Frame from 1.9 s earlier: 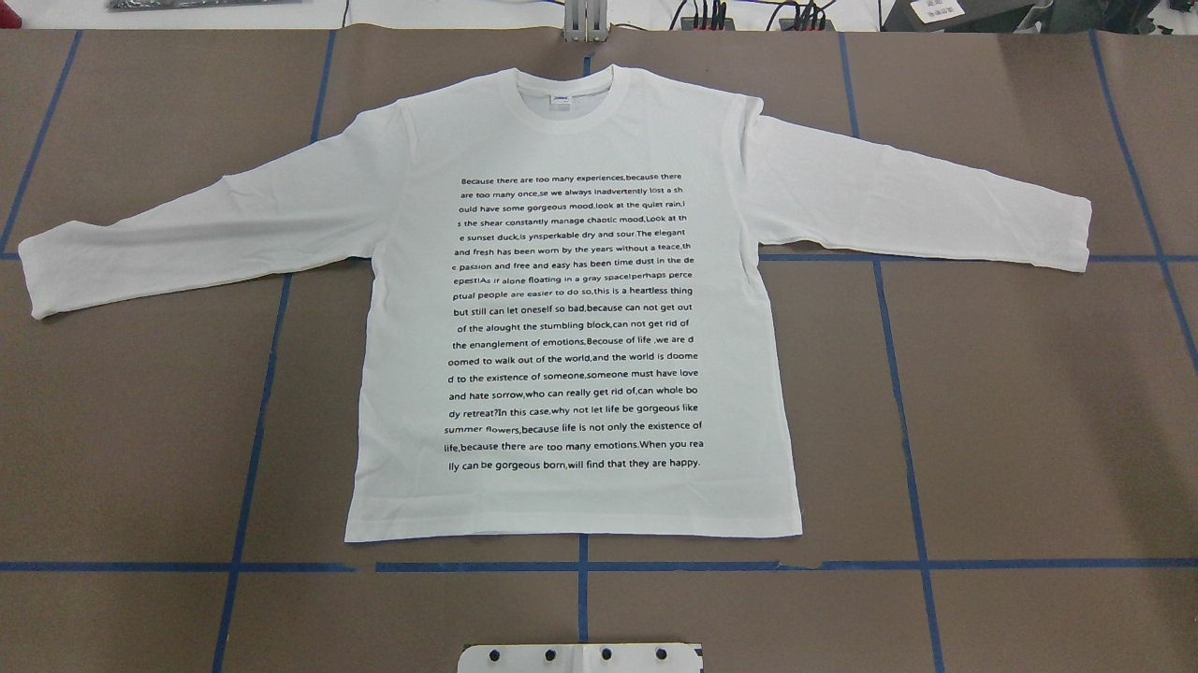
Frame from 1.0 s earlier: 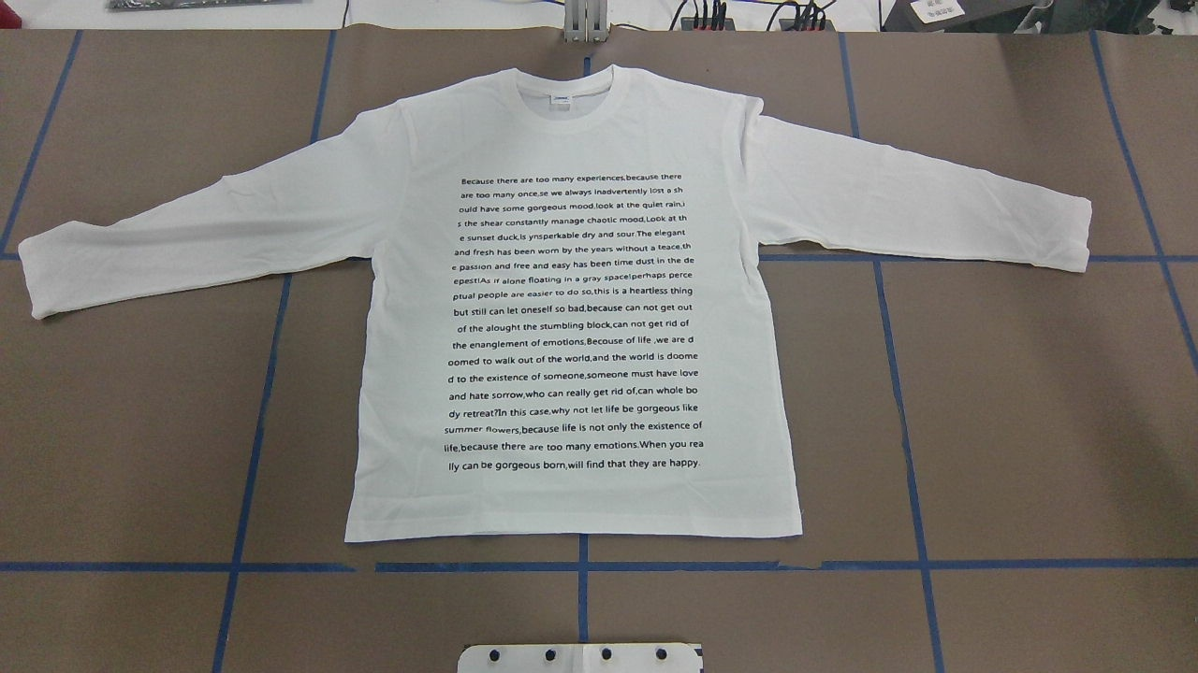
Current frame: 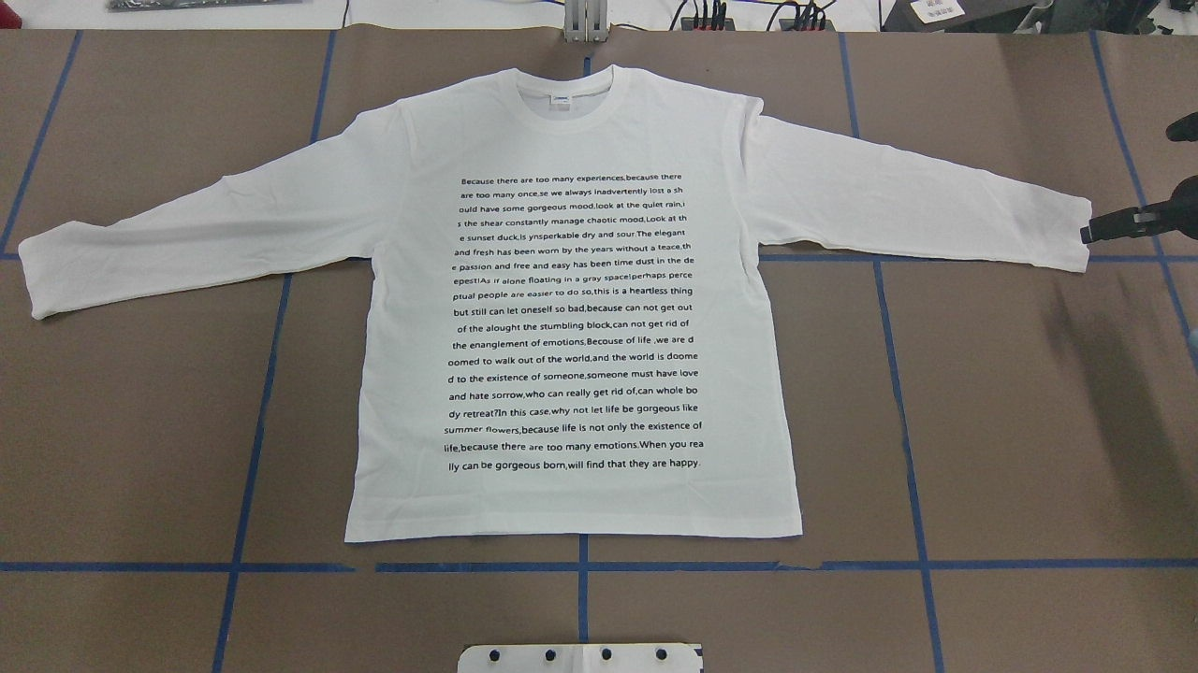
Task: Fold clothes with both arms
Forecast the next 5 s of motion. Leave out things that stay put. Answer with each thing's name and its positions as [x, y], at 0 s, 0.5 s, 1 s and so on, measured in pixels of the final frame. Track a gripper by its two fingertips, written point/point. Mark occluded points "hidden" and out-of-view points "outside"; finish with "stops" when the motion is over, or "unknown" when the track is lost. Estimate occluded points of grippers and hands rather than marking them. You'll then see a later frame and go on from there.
white long-sleeved shirt: [565, 295] [565, 295] [565, 295] [564, 295] [557, 295] [551, 295] [544, 297] [533, 302] stops
robot's right gripper: [1084, 236]/[1145, 229] [1062, 253]/[1117, 245] [1056, 261]/[1100, 254] [1061, 258]/[1072, 257] [1066, 225]/[1067, 225] [994, 121]/[995, 121] [806, 64]/[808, 64] [564, 106]/[565, 106] [422, 174]/[432, 175] [390, 187]/[443, 194] [475, 129]/[550, 144]

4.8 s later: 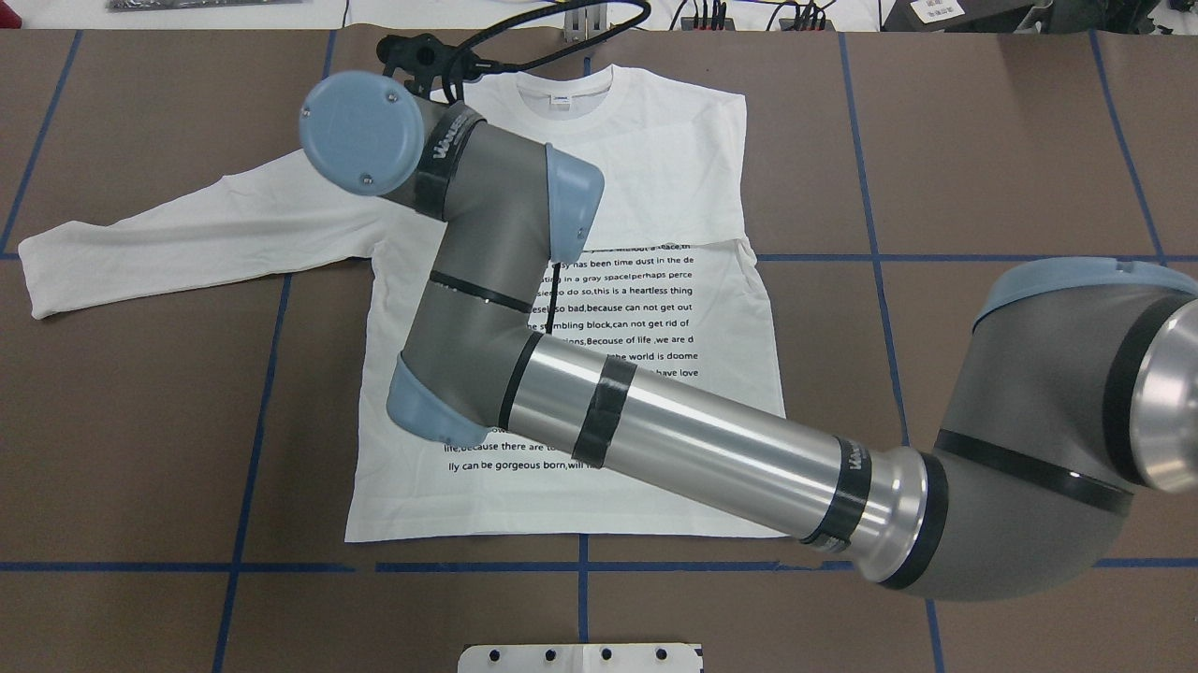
white long-sleeved shirt: [526, 305] [526, 305] [526, 305] [526, 305] [526, 305] [526, 305] [526, 305] [528, 305] [531, 305] [537, 303] [551, 306]
robot's left gripper: outside outside outside/[43, 211] [0, 247]/[59, 266] [4, 282]/[57, 300] [26, 297]/[62, 310] [39, 300]/[60, 308] [50, 306]/[51, 307] [82, 276]/[83, 276] [163, 186]/[164, 186] [325, 101]/[326, 101]
robot's right gripper: [414, 166]/[490, 179] [548, 91]/[625, 104] [760, 63]/[839, 66] [913, 61]/[993, 52] [932, 65]/[1012, 53] [937, 68]/[1017, 57] stops

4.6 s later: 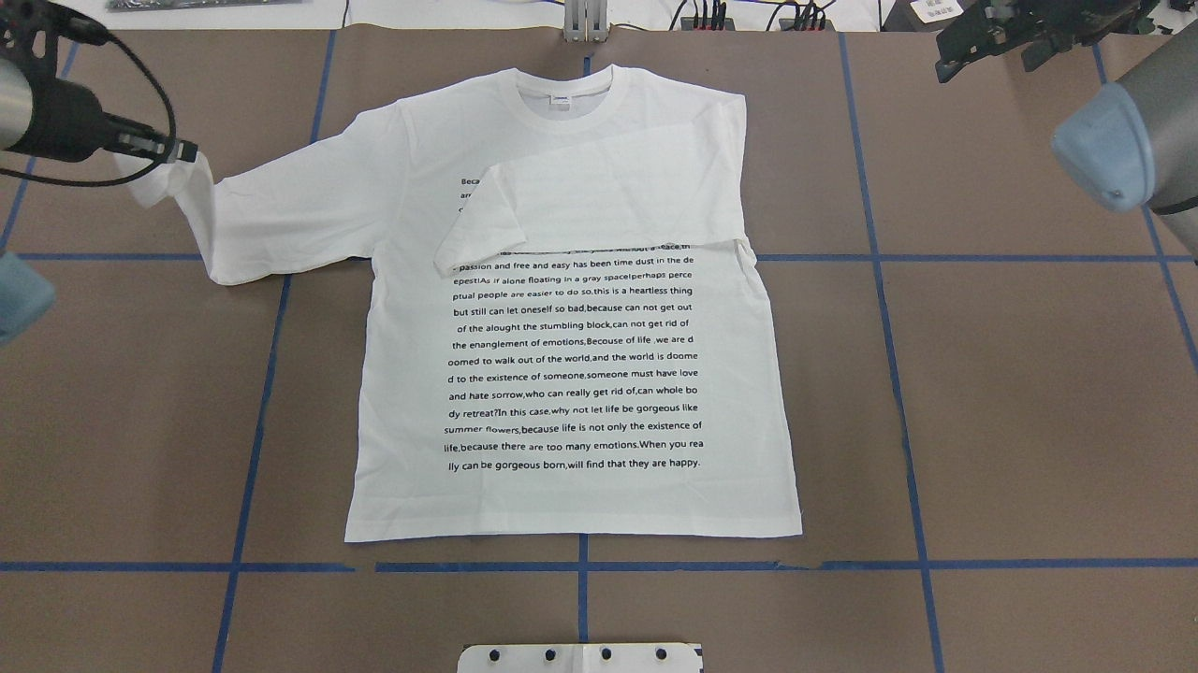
white long-sleeved shirt: [539, 303] [556, 307] [571, 310] stops
robot's left gripper: [194, 155]/[194, 155] [381, 100]/[382, 100] [557, 117]/[558, 117] [650, 202]/[650, 202] [680, 270]/[712, 270] [571, 212]/[639, 224] [382, 136]/[446, 167] [255, 88]/[314, 133] stops
robot's right gripper: [940, 75]/[1020, 64] [940, 75]/[1019, 64] [940, 76]/[1019, 65] [939, 77]/[1019, 66] [926, 85]/[1006, 74] [849, 107]/[928, 103] [711, 145]/[787, 148] [603, 195]/[673, 202] [587, 231]/[651, 238] [606, 251]/[667, 252] [664, 241]/[723, 220]

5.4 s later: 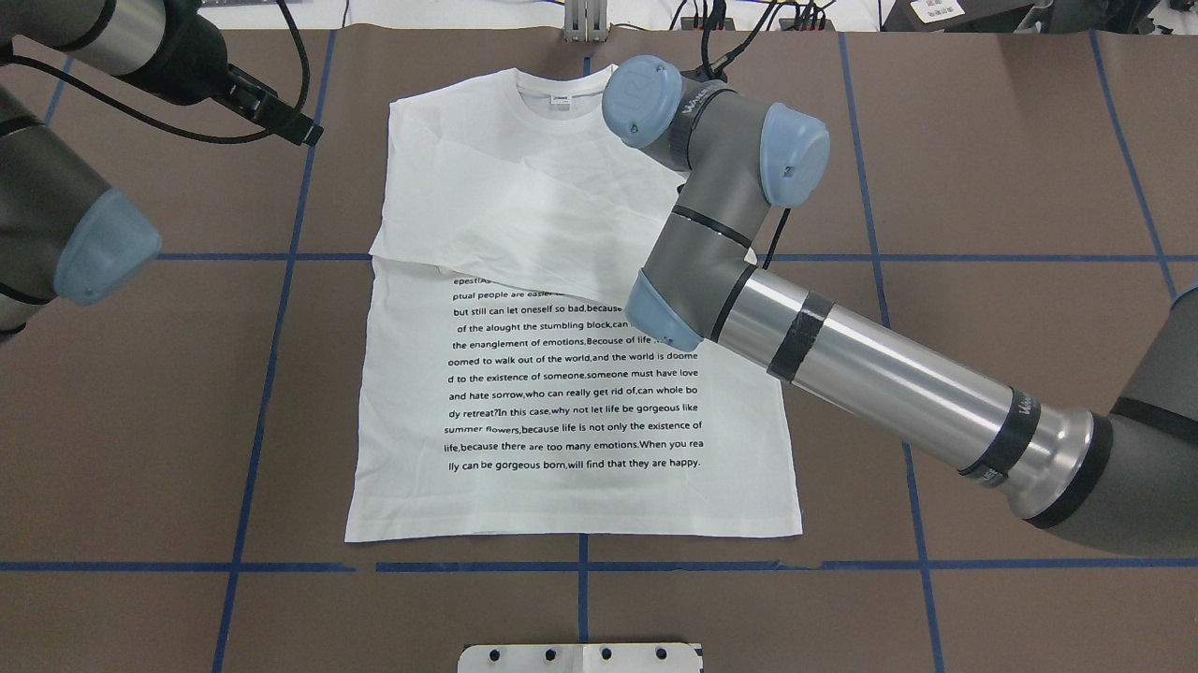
robot's left gripper: [258, 95]/[318, 137] [277, 130]/[340, 164] [304, 247]/[376, 264] [332, 374]/[408, 381] [340, 479]/[415, 479] [337, 509]/[409, 507] [340, 513]/[403, 512] [342, 515]/[398, 514] [348, 516]/[395, 515] [375, 515]/[378, 515] [393, 513]/[396, 513]
robot's right gripper: [731, 207]/[790, 173] [729, 182]/[801, 159] [779, 275]/[863, 273] [790, 380]/[871, 385] [785, 446]/[865, 451] [782, 458]/[861, 462] [782, 458]/[861, 462] [781, 461]/[860, 464] [780, 462]/[859, 466] [781, 464]/[860, 467] [793, 482]/[870, 486]

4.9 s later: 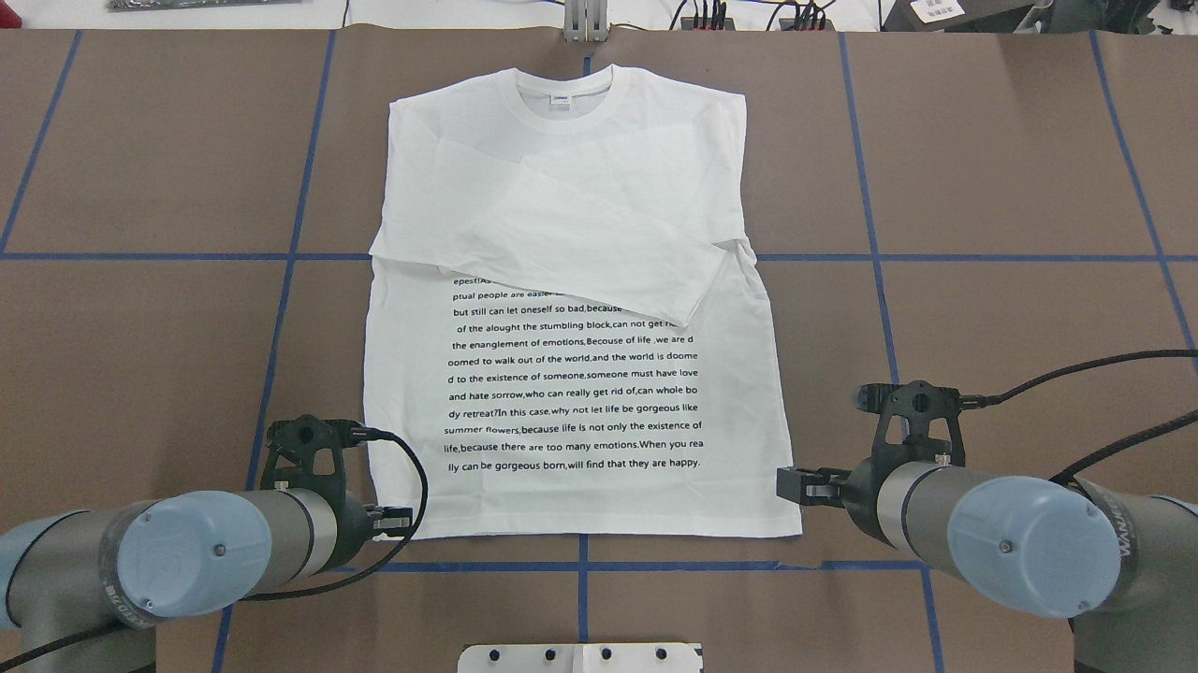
white long-sleeved shirt: [573, 312] [574, 312] [575, 312] [575, 312] [575, 312] [575, 312] [575, 312] [575, 310] [584, 384] [590, 424] [584, 364]
robot's left gripper: [388, 514]/[390, 514] [405, 505]/[407, 505] [405, 494]/[408, 494] [403, 493]/[406, 493] [402, 493]/[404, 493] [400, 493]/[403, 493] [398, 494]/[401, 494] [399, 495]/[402, 495] [376, 571]/[379, 571] [347, 568]/[350, 568] [323, 329]/[327, 330]
robot's right gripper: [791, 476]/[869, 480] [795, 497]/[864, 502] [768, 499]/[821, 503] [761, 507]/[810, 509] [771, 520]/[810, 521] [773, 529]/[805, 529] [781, 518]/[789, 518] [786, 503]/[788, 503] [859, 545]/[861, 545] [900, 517]/[903, 517] [870, 336]/[873, 336]

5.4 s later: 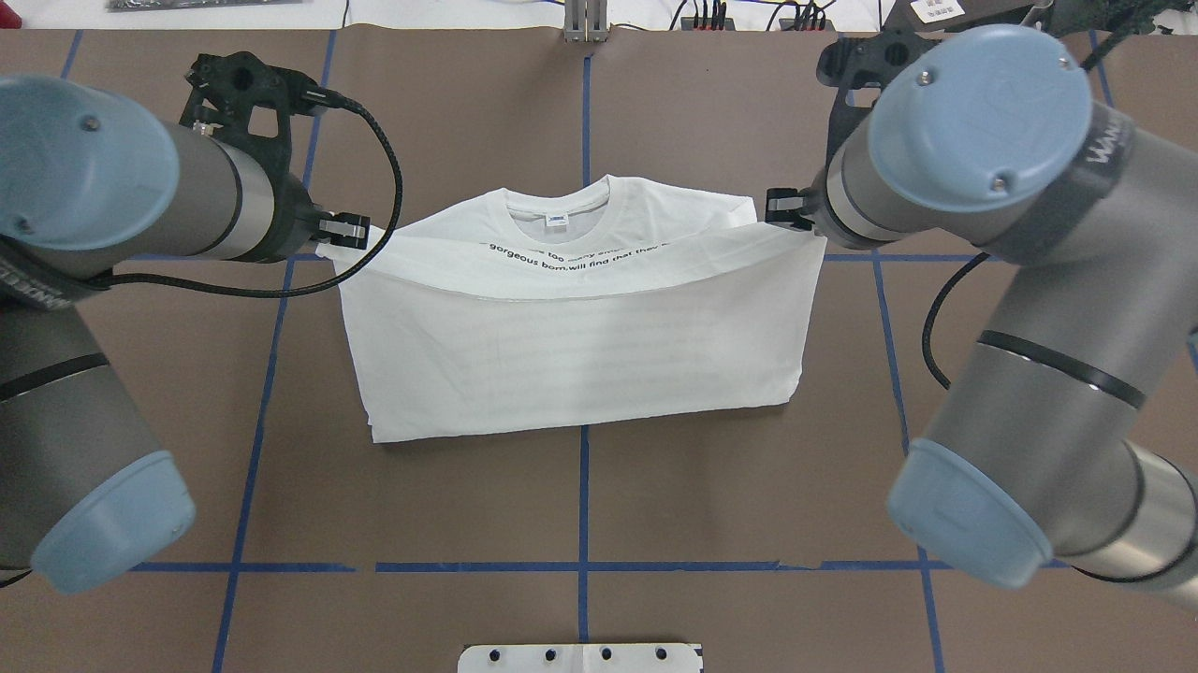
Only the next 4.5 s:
robot's left gripper: [334, 231]/[337, 231] [372, 215]/[374, 216] [384, 221]/[387, 221] [383, 222]/[393, 225] [357, 236]/[413, 250] [355, 345]/[421, 357] [371, 401]/[436, 411] [376, 406]/[431, 414] [404, 409]/[407, 409] [363, 368]/[364, 368]
robot's right gripper: [821, 228]/[824, 228] [767, 196]/[769, 196] [749, 197]/[751, 197] [742, 208]/[756, 208] [722, 200]/[789, 195] stops

